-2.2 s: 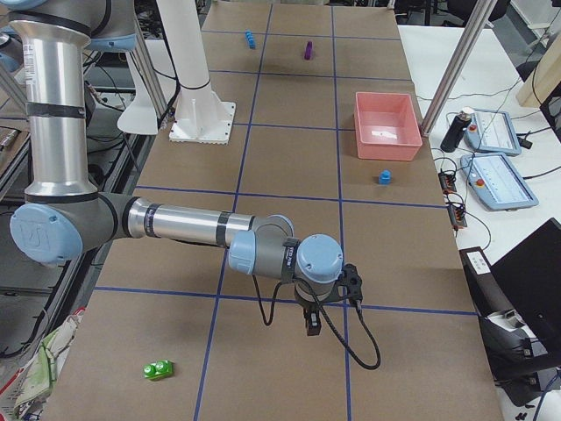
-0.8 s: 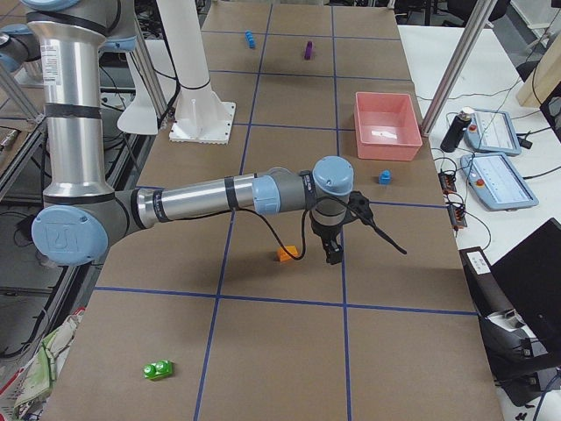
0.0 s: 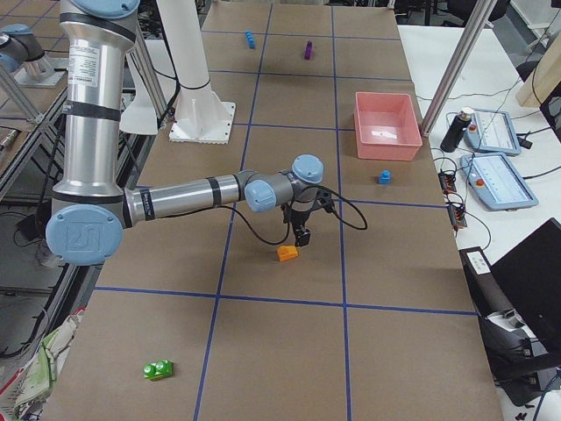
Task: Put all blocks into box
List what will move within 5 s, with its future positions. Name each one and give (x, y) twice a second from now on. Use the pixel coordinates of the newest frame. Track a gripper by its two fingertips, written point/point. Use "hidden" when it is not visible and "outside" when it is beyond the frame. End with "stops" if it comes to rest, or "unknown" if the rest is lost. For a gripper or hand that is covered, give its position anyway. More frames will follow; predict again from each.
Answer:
orange block: (288, 253) (288, 253) (288, 253) (288, 253) (296, 236) (304, 219) (314, 198) (330, 164) (346, 133) (358, 119) (371, 106)
robot's left gripper: outside outside outside outside outside outside/(314, 2) (319, 6)/(308, 11) (317, 16)/(303, 19) (313, 30)/(299, 31) (313, 38)/(299, 40) (317, 44)/(303, 45)
robot's right gripper: (288, 223)/(299, 245) (278, 237)/(288, 259) (276, 242)/(285, 263) (279, 244)/(287, 262) (285, 249)/(288, 257) (295, 226)/(297, 235) (311, 196)/(312, 205) (331, 156)/(331, 165) (341, 128)/(340, 136) (354, 107)/(353, 115) (365, 100)/(364, 107)

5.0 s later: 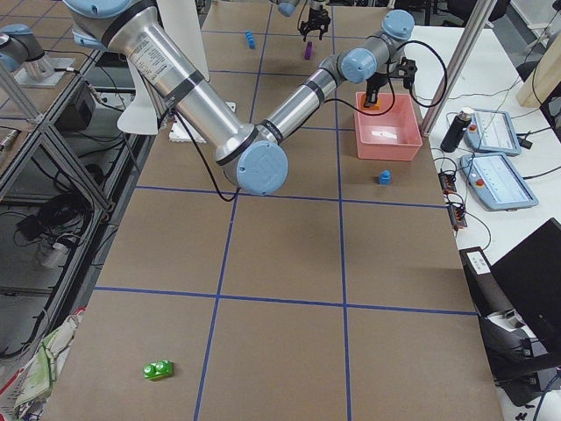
orange block: (372, 104) (376, 104) (377, 102) (379, 99) (381, 97) (381, 107) (379, 124) (377, 138) (376, 138) (375, 138) hidden
purple block: (309, 50) (309, 50) (309, 50) (309, 49) (309, 46) (310, 44) (312, 42) (318, 42) (338, 44) (354, 51) (371, 67)
robot's left gripper: (317, 44)/(303, 45) (318, 49)/(304, 50) (315, 52)/(301, 53) (311, 54)/(302, 55) (308, 50)/(303, 51) (307, 47)/(302, 48) (307, 45)/(303, 47) (315, 45)/(311, 46) (331, 47)/(329, 48) (356, 58)/(355, 59) (375, 75)/(375, 78)
robot's right gripper: (366, 100)/(365, 107) (372, 101)/(371, 109) (372, 99)/(372, 106) (373, 97)/(373, 104) (374, 96)/(374, 104) (382, 97)/(383, 104) (382, 114)/(383, 120) (387, 107)/(390, 123) (392, 122)/(396, 139) (392, 156)/(399, 174) (388, 162)/(396, 180)

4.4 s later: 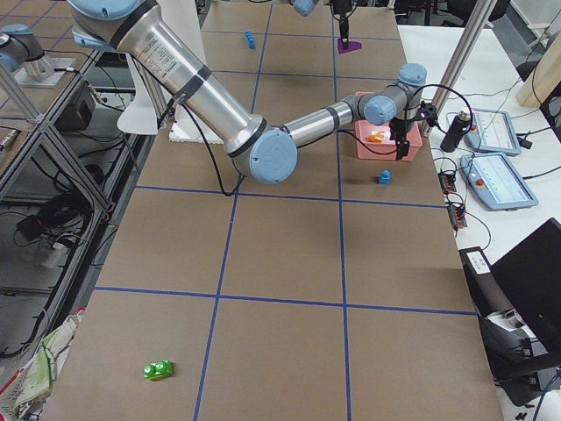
purple block: (349, 46) (366, 63) (383, 79) (384, 94) (382, 108) (380, 120) stops
small blue block: (384, 177) (384, 177) (384, 177) (384, 177) (385, 178) (386, 177) (395, 161) (403, 142) (399, 132) (395, 121) hidden
robot's left gripper: (349, 54)/(349, 54) (371, 70)/(372, 73) (381, 84)/(382, 87) (383, 87)/(384, 90) (384, 89)/(385, 92) (383, 86)/(387, 93) (379, 82)/(385, 90) (364, 68)/(367, 79) (334, 52)/(332, 64) (309, 37)/(303, 47) (296, 29)/(286, 38)
robot's right gripper: (392, 148)/(399, 166) (389, 162)/(397, 179) (387, 165)/(395, 181) (384, 165)/(393, 181) (380, 172)/(388, 187) (383, 177)/(386, 183) (396, 160)/(399, 167) (402, 129)/(404, 135) (398, 117)/(400, 123) (393, 119)/(395, 125) (390, 115)/(394, 128)

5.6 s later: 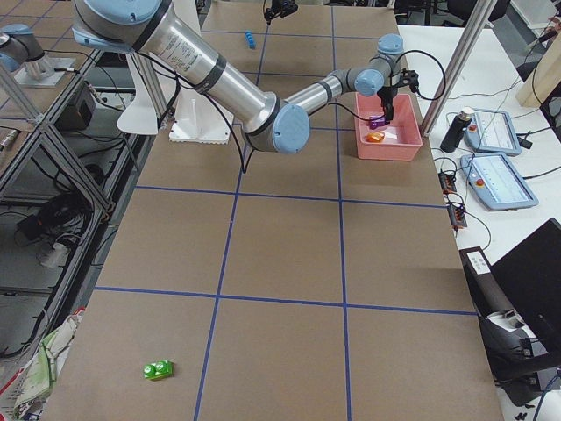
long blue block: (251, 39) (251, 39) (251, 39) (251, 39) (251, 39) (251, 39) (251, 39) (250, 39) (245, 33) (254, 32) (265, 31)
robot's left gripper: (280, 22)/(268, 28) (267, 23)/(255, 27) (260, 25)/(247, 27) (259, 28)/(246, 30) (256, 34)/(244, 37) (254, 37)/(242, 40) (254, 40)/(241, 43) (249, 43)/(243, 45) (246, 38)/(241, 39) (242, 34)/(237, 35) (254, 36)/(250, 37)
robot's right gripper: (384, 108)/(387, 125) (374, 119)/(376, 136) (369, 135)/(371, 155) (354, 159)/(358, 180) (345, 177)/(349, 199) (344, 181)/(348, 204) (340, 187)/(345, 210) (340, 189)/(345, 212) (336, 203)/(342, 227) (313, 237)/(320, 263) (278, 275)/(284, 302)

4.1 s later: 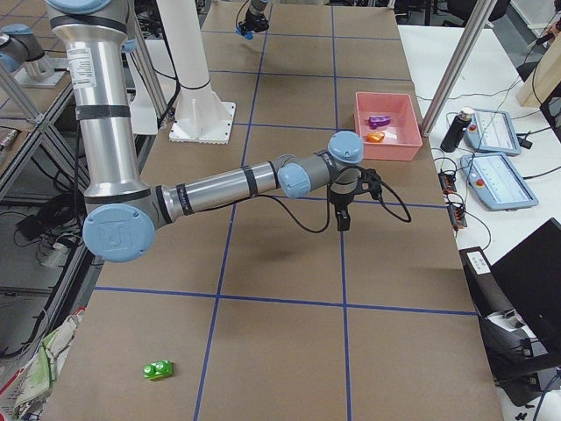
long blue block: (245, 32) (256, 32) (267, 31) (279, 30) (288, 31) (296, 33) (301, 36) (307, 39) (314, 44) (321, 48) (324, 51)
robot's left gripper: (245, 36)/(240, 37) (242, 34)/(238, 35) (258, 37)/(254, 38) (279, 34)/(276, 36) (288, 34)/(286, 36) (295, 36)/(293, 38) (301, 39)/(300, 41) (307, 42)/(306, 44) (317, 49)/(315, 51) (322, 51)/(321, 53) (326, 56)/(326, 58)
robot's right gripper: (333, 208)/(339, 232) (308, 244)/(315, 270) (270, 281)/(276, 309) (231, 309)/(236, 338) (200, 329)/(204, 360) (178, 343)/(183, 375) (167, 348)/(170, 381) (167, 350)/(169, 382) (167, 357)/(168, 374) (169, 358)/(169, 358) (166, 350)/(166, 351)

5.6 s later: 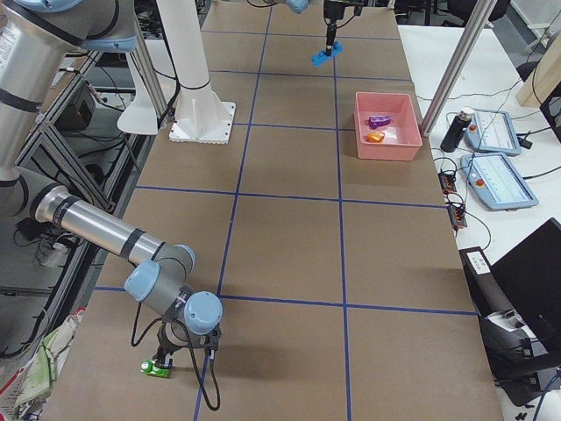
long blue block: (327, 54) (327, 54) (327, 54) (329, 56) (331, 57) (334, 59) (336, 60) (344, 65) (358, 76) (372, 87) (380, 93)
green block: (156, 369) (156, 369) (156, 369) (156, 369) (156, 369) (156, 369) (155, 372) (156, 377) (158, 382) (161, 386) (173, 374)
robot's left gripper: (326, 57)/(326, 58) (326, 56)/(326, 58) (327, 56)/(326, 57) (327, 56)/(327, 57) (330, 60)/(331, 62) (334, 62)/(334, 63) (335, 62)/(335, 63) (343, 66)/(344, 67) (357, 81)/(358, 82) (369, 90)/(372, 91) (381, 94)/(384, 96)
robot's right gripper: (160, 337)/(157, 357) (160, 331)/(151, 365) (157, 339)/(147, 373) (159, 345)/(148, 379) (154, 349)/(142, 384) (153, 354)/(142, 389) (156, 359)/(147, 391) (155, 369)/(151, 382) (159, 371)/(157, 384) (161, 380)/(158, 393) (167, 381)/(163, 396)

